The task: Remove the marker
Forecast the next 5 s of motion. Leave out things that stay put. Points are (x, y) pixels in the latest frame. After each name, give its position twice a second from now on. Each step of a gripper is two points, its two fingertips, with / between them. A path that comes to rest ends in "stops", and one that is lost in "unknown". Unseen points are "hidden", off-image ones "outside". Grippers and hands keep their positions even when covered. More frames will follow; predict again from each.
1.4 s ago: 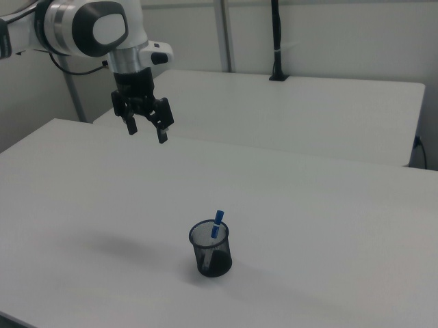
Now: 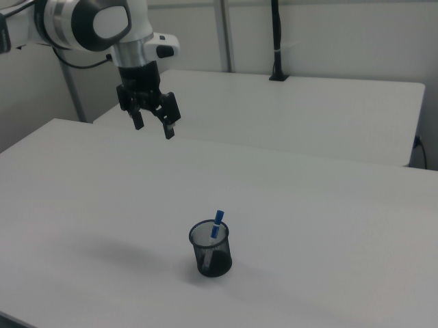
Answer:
blue and white marker: (213, 241) (213, 241) (213, 241) (213, 241) (215, 241) (215, 223) (206, 204) (189, 204) (171, 204) (164, 208) (165, 213)
gripper: (170, 137)/(142, 129) (205, 151)/(178, 139) (222, 197)/(196, 185) (228, 215)/(204, 206) (232, 222)/(219, 218) (226, 214)/(221, 213) (229, 154)/(223, 152) (165, 155)/(159, 154) (172, 180)/(167, 179) (180, 189)/(175, 188) (190, 191)/(169, 187)

